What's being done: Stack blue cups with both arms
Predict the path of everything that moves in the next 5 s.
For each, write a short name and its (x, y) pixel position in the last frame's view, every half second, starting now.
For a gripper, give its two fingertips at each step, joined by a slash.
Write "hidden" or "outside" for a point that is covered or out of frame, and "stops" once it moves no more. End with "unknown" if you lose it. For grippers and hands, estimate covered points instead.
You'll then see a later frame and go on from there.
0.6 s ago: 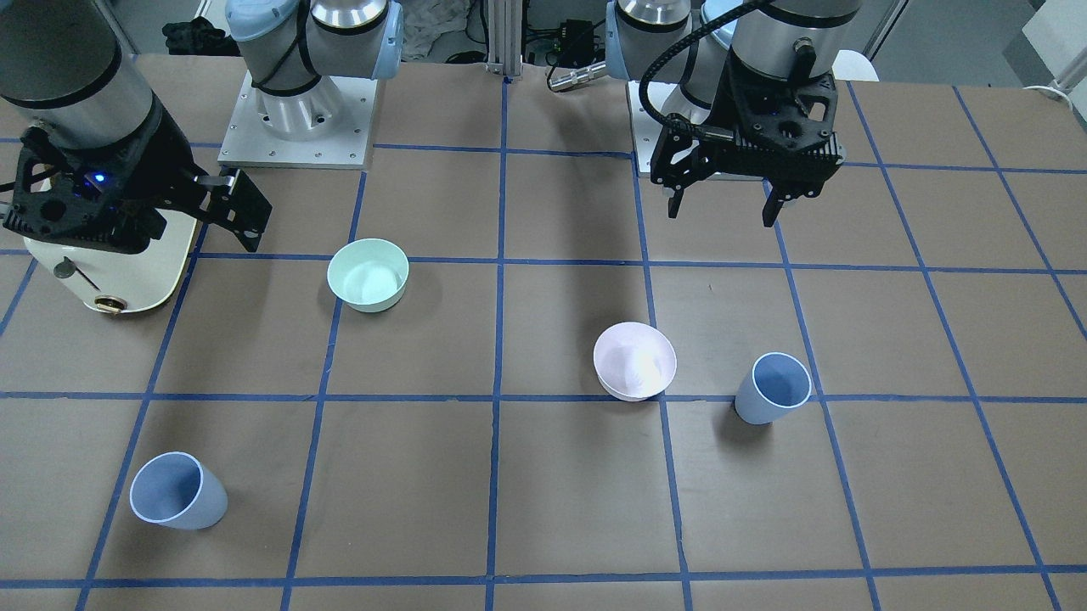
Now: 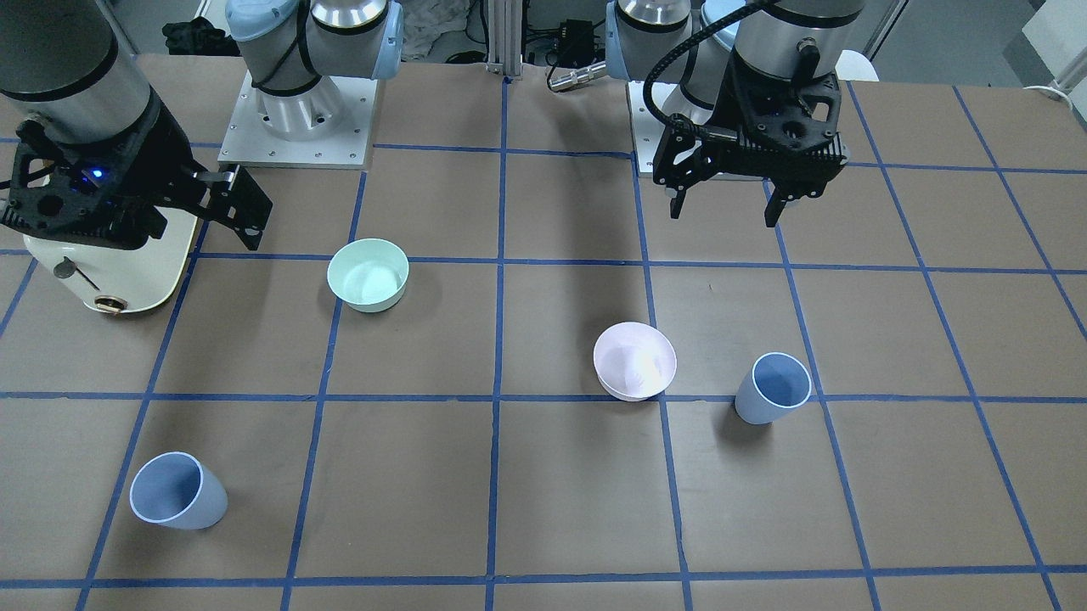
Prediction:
blue cup: (773, 387) (773, 387) (773, 387) (772, 387) (770, 388) (770, 395) (770, 412) (764, 430) (635, 470) (563, 487) (529, 491)
robot's left gripper: (763, 222)/(677, 214) (765, 220)/(679, 212) (766, 227)/(681, 220) (804, 295)/(725, 291) (798, 374)/(729, 369) (792, 387)/(731, 385) (763, 394)/(756, 394) (746, 428)/(743, 429) (612, 448)/(608, 448) (504, 482)/(500, 482) (502, 478)/(470, 476)
robot's right gripper: (256, 244)/(168, 233) (255, 243)/(168, 232) (256, 244)/(168, 233) (254, 244)/(166, 233) (256, 254)/(169, 246) (206, 362)/(115, 362) (163, 479)/(74, 480) (157, 505)/(75, 504) (164, 492)/(88, 489) (174, 486)/(104, 483) (169, 479)/(133, 477)

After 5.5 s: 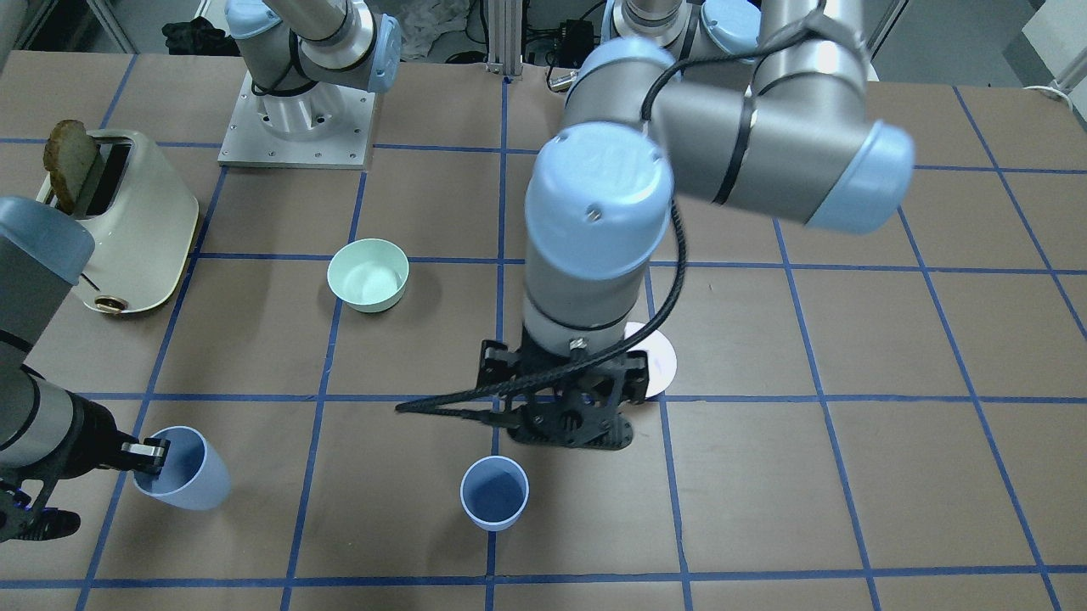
blue cup: (183, 468) (293, 443) (403, 417) (453, 423) (474, 442) (489, 458) (491, 467) (492, 473) (492, 479) stops
robot's left gripper: (596, 411)/(512, 406) (729, 277)/(638, 276) (743, 256)/(659, 256) (758, 274)/(673, 269) stops
robot's right gripper: (158, 465)/(154, 465) (234, 432)/(230, 431) (378, 399)/(374, 398) (444, 422)/(440, 420) (455, 444)/(451, 442) (468, 443)/(465, 441) (475, 457)/(452, 448) (457, 463)/(388, 435) (364, 418)/(282, 404) (281, 322)/(196, 312) (282, 263)/(200, 251)

